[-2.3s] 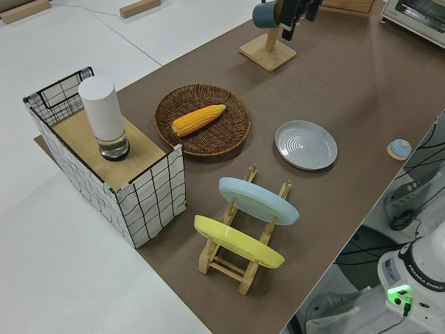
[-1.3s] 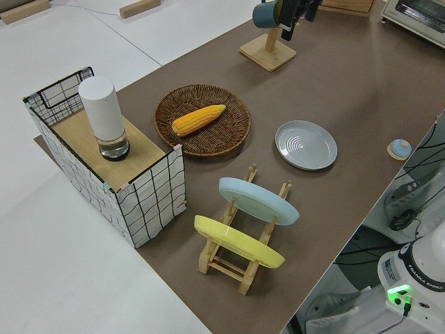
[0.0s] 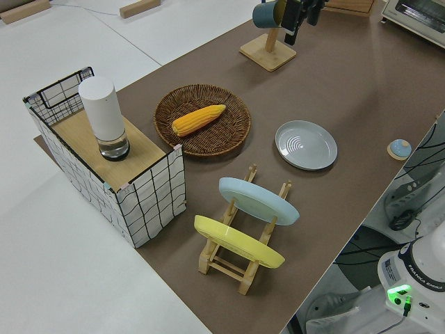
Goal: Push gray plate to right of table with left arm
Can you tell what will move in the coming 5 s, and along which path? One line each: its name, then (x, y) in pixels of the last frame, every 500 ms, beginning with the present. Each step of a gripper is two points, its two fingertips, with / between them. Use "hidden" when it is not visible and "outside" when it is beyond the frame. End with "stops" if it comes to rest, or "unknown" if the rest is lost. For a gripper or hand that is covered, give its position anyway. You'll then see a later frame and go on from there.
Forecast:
gray plate: (307, 145) (307, 145) (307, 145) (307, 145) (307, 145) (307, 145) (307, 145) (307, 145) (308, 144) (312, 142) (324, 133)
robot's left gripper: (310, 26)/(289, 44) (313, 31)/(293, 50) (311, 65)/(293, 85) (306, 101)/(290, 122) (309, 127)/(294, 149) (309, 145)/(295, 166) (309, 157)/(298, 175) (305, 162)/(296, 176) (301, 166)/(300, 167) (303, 163)/(303, 163) (316, 152)/(315, 153)

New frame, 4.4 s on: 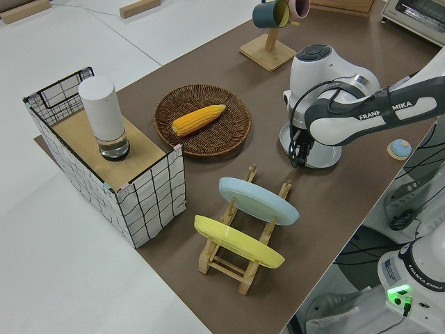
gray plate: (310, 143) (321, 136) (336, 124) (349, 112) (356, 103) (363, 94) (368, 88) (373, 82) (376, 81) stops
robot's left gripper: (302, 164)/(301, 165) (312, 155)/(312, 156) (329, 142)/(328, 143) (347, 129)/(346, 130) (355, 119)/(355, 119) (360, 110)/(360, 111) (368, 102)/(368, 103) (372, 99)/(372, 99) (376, 95)/(375, 96) (377, 91)/(375, 99) (375, 87)/(369, 103)

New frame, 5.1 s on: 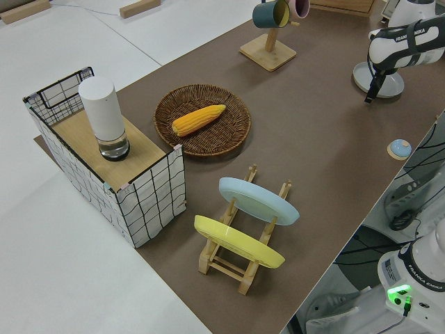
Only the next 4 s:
robot's left gripper: (372, 84)/(366, 100) (354, 73)/(347, 89) (336, 74)/(326, 89) (312, 73)/(299, 90) (304, 61)/(289, 79) (295, 55)/(280, 74) (300, 37)/(285, 56) (301, 32)/(286, 51) (301, 33)/(286, 51)

